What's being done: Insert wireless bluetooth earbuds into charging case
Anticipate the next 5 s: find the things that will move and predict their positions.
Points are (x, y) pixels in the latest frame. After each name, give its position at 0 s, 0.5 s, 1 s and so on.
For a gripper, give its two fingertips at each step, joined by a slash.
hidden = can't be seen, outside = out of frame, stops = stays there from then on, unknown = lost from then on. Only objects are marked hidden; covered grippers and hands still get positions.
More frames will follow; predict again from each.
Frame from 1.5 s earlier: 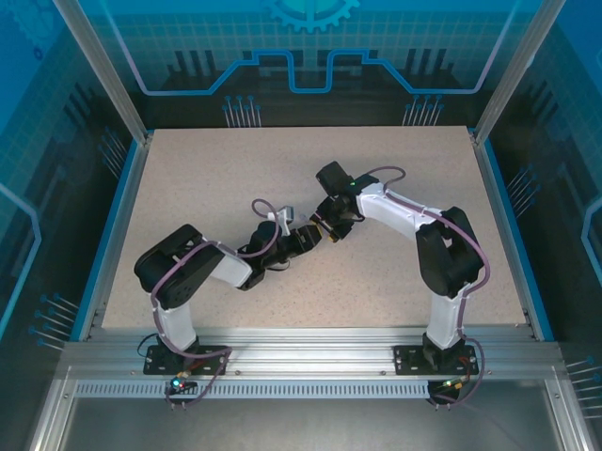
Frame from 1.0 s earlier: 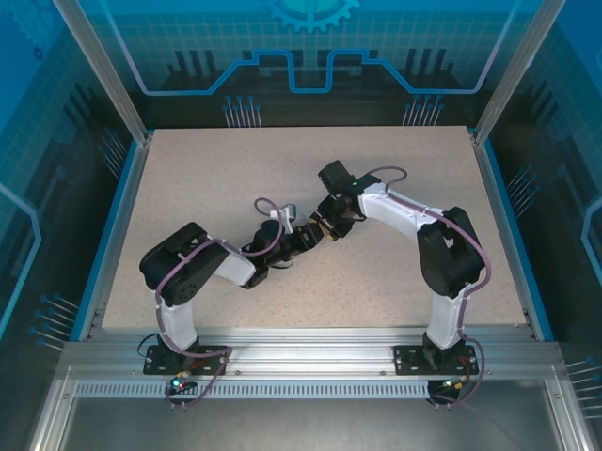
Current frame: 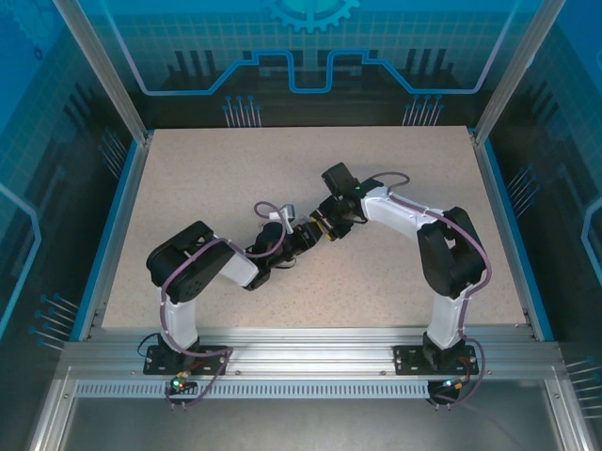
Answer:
purple charging case: (321, 227) (325, 226) (329, 224) (332, 224) (333, 224) (333, 223) (333, 222) (335, 221) (336, 219) (337, 218) (340, 214)
robot's left gripper: (318, 227)/(322, 225) (319, 226)/(322, 225) (321, 227)/(324, 226) (327, 226)/(330, 226) (329, 222)/(333, 222) (329, 223)/(332, 223) (331, 221)/(334, 221) (333, 221)/(336, 221) (334, 218)/(337, 218) (335, 217)/(338, 217) (331, 216)/(342, 215)
robot's right gripper: (318, 218)/(326, 229) (318, 214)/(330, 231) (353, 190)/(368, 209) (349, 206)/(363, 215) (340, 213)/(352, 219) (349, 225)/(360, 232) (351, 221)/(358, 226) (348, 220)/(353, 223) (345, 217)/(349, 220) (342, 215)/(343, 216) (345, 214)/(345, 214)

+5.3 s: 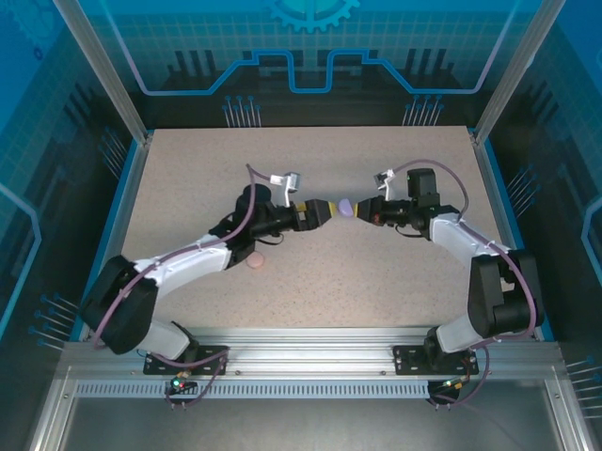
purple charging case: (345, 208) (340, 196) (329, 199) (327, 198) (324, 197) (323, 196) (323, 196) (307, 193) (292, 190) (275, 177) (262, 162)
robot's left gripper: (315, 206)/(334, 206) (301, 178)/(320, 185) (310, 205)/(321, 209) (317, 206)/(325, 208) (320, 203)/(326, 206) (321, 206)/(325, 208) (323, 206)/(325, 207) (318, 207)/(321, 208) (299, 198)/(302, 200) (274, 168)/(279, 171) (265, 163)/(271, 166)
robot's right gripper: (354, 208)/(354, 208) (351, 192)/(351, 192) (341, 191)/(341, 191) (335, 189)/(335, 189) (331, 190)/(331, 190) (330, 189)/(330, 189) (331, 189)/(331, 189) (336, 182)/(350, 175) (355, 184)/(373, 186) (341, 211)/(359, 218) (321, 208)/(337, 215)

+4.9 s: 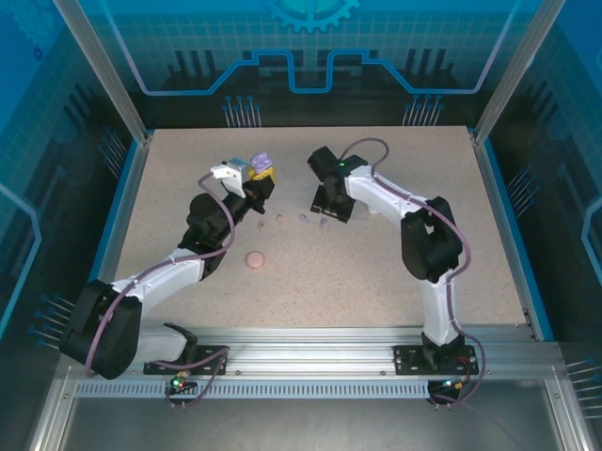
purple charging case: (262, 163) (264, 156) (265, 154) (266, 155) (267, 155) (268, 156) (274, 163) (294, 179) (302, 179) (310, 179) (313, 179)
purple earbud: (323, 222) (323, 222) (323, 222) (323, 222) (322, 222) (322, 224) hidden hidden hidden (321, 173) (320, 174)
robot's left gripper: (264, 164)/(271, 167) (268, 155)/(274, 158) (268, 154)/(274, 157) (268, 154)/(275, 157) (269, 155)/(276, 158) (271, 156)/(277, 159) (277, 163)/(282, 167) (298, 178)/(303, 183) (313, 179)/(317, 186) stops
robot's right gripper: (323, 207)/(339, 214) (321, 214)/(333, 220) (322, 218)/(332, 222) (322, 216)/(331, 220) (322, 216)/(328, 219) (324, 217)/(327, 218) (333, 200)/(336, 201) (352, 156)/(356, 157) (352, 141)/(356, 141) (330, 159)/(334, 159) (326, 162)/(328, 161)

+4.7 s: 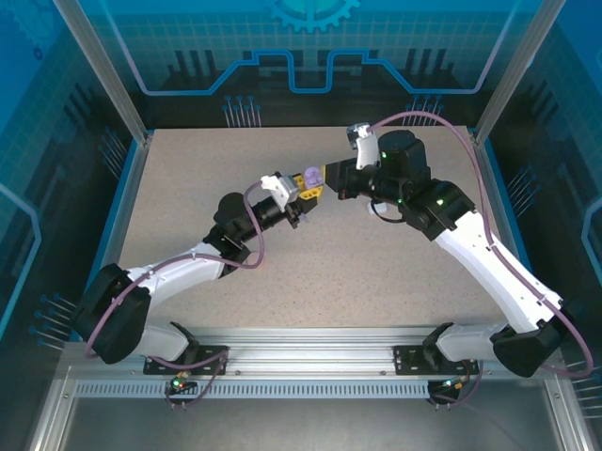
purple charging case: (313, 179) (313, 179) (313, 180) (313, 181) (314, 180) (309, 173) (294, 160) (289, 156) stops
purple earbud: (321, 173) (319, 174) (317, 176) (315, 177) hidden (314, 174) (299, 161) (294, 156) stops
robot's left gripper: (317, 177)/(321, 184) (317, 177)/(321, 184) (318, 178)/(323, 185) (318, 179)/(322, 186) (318, 180)/(323, 186) (313, 172)/(318, 178) (297, 159)/(303, 164) (289, 153)/(296, 158) stops
robot's right gripper: (328, 162)/(331, 162) (325, 163)/(327, 163) (323, 165)/(324, 165) (323, 167)/(324, 167) (316, 172)/(330, 170) (351, 144)/(374, 148) (334, 193)/(354, 199) (300, 205)/(316, 207) (296, 214)/(310, 216) (294, 219)/(308, 220) (297, 205)/(312, 209)

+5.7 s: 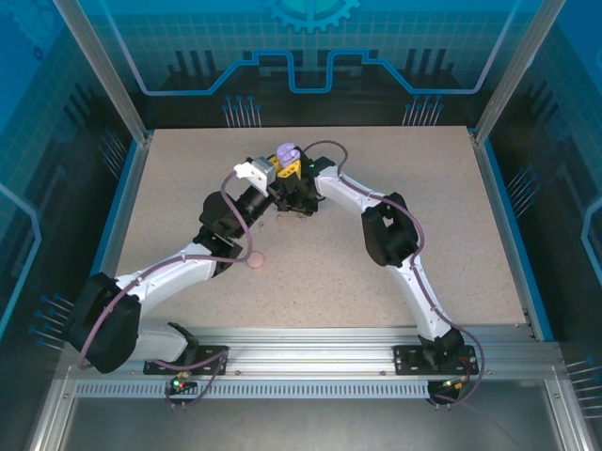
purple earbud: (301, 217) (302, 221) (301, 228) (300, 236) (300, 241) hidden (299, 239) stops
robot's right gripper: (286, 207)/(299, 210) (288, 214)/(300, 216) (285, 227)/(298, 228) (291, 231)/(305, 231) (298, 232)/(315, 240) (289, 238)/(305, 247) (289, 229)/(304, 238) (293, 224)/(308, 231) (294, 228)/(308, 235) (295, 231)/(307, 237) (298, 233)/(306, 237)

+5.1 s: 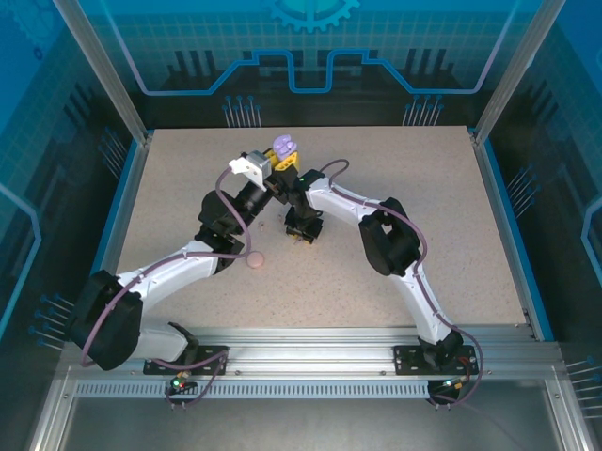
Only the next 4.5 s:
purple charging case: (284, 148) (284, 148) (285, 147) (286, 146) (286, 146) (285, 151) (290, 167) (306, 186) (317, 189) (319, 189)
purple earbud: (289, 148) (289, 148) (290, 147) (290, 146) (291, 146) (290, 152) (296, 167) (311, 188) (322, 191) (324, 191)
purple earbud: (298, 240) (298, 240) (312, 239) (326, 239) (339, 241) hidden hidden hidden hidden hidden
robot's left gripper: (287, 146)/(294, 150) (287, 146)/(294, 150) (287, 147)/(294, 151) (288, 145)/(295, 149) (288, 145)/(295, 149) (288, 149)/(295, 153) (290, 166)/(297, 170) (308, 186)/(313, 191) (320, 189)/(324, 194) (323, 189)/(327, 195)
robot's right gripper: (299, 234)/(306, 237) (302, 235)/(305, 236) (313, 231)/(316, 232) (331, 229)/(334, 230) (342, 237)/(344, 237) (359, 215)/(362, 215) (371, 184)/(374, 184) (360, 163)/(364, 163) (338, 171)/(341, 170) (335, 175)/(338, 174)

